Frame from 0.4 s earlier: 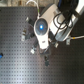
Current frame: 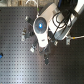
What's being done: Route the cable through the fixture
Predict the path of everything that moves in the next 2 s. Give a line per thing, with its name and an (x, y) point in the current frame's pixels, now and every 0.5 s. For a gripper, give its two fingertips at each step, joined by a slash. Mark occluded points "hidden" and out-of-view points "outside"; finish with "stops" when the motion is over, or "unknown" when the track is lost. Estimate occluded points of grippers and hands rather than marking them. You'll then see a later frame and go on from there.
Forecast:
white cable: (48, 32) (46, 31) (48, 32) (48, 33) (48, 34)
robot's right gripper: (42, 33)/(42, 32) (40, 30)/(39, 29) (42, 34)/(42, 33) stops

